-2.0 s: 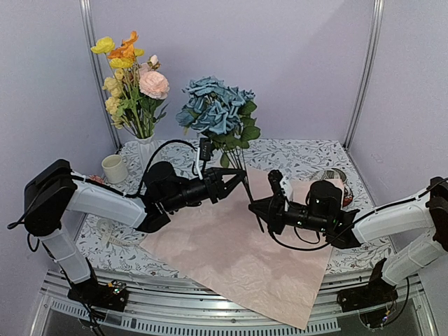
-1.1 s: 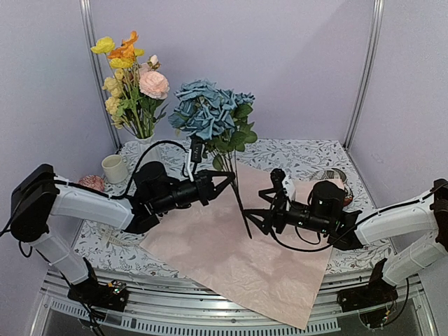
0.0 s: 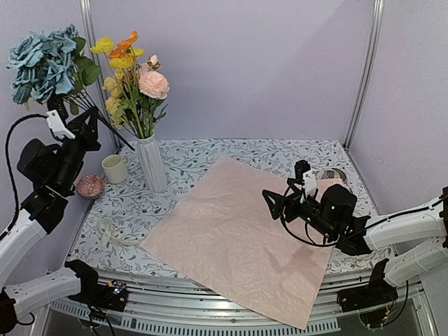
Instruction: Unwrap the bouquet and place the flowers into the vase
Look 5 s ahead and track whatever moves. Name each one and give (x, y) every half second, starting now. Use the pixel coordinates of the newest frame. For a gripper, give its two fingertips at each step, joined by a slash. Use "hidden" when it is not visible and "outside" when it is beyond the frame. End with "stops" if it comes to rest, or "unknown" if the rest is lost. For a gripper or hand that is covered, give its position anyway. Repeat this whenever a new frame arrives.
blue rose bunch: (57, 73) (75, 71) (87, 70) (102, 74) (112, 82) (117, 89) (117, 92) (107, 98) stops
robot's left gripper: (96, 109)/(97, 109) (105, 101)/(105, 101) (114, 98)/(114, 98) (123, 105)/(123, 105) (131, 114)/(131, 114) (138, 124)/(138, 124) (137, 129)/(143, 128) (132, 135)/(143, 133) (118, 146)/(132, 142) (110, 135)/(123, 133) (111, 122)/(123, 119)

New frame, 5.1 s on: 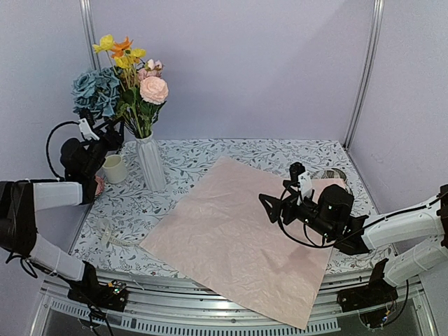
blue rose bunch: (104, 100) (106, 99) (107, 98) (109, 102) (115, 108) stops
robot's left gripper: (111, 121)/(122, 118) (115, 119)/(122, 117) (121, 116)/(121, 116) (127, 122)/(127, 122) (131, 130)/(131, 130) (125, 147)/(137, 144) (112, 166)/(129, 162) (100, 189)/(119, 182) (96, 180)/(119, 175) (98, 180)/(121, 177) (103, 175)/(125, 175)
robot's right gripper: (260, 196)/(283, 183) (259, 197)/(283, 183) (258, 198)/(281, 184) (257, 198)/(280, 184) (257, 198)/(280, 184) (258, 197)/(281, 183) (264, 190)/(289, 178) (316, 158)/(343, 160) (339, 179)/(363, 180) (343, 171)/(365, 168) (340, 172)/(363, 171)

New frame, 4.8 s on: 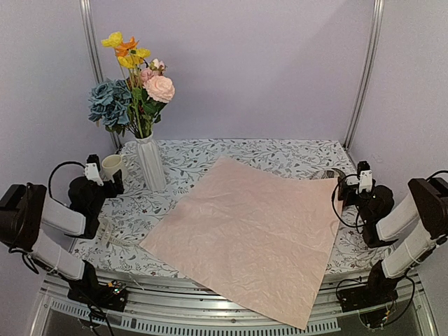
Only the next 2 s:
robot's left gripper: (98, 173)/(120, 171) (105, 172)/(128, 174) stops

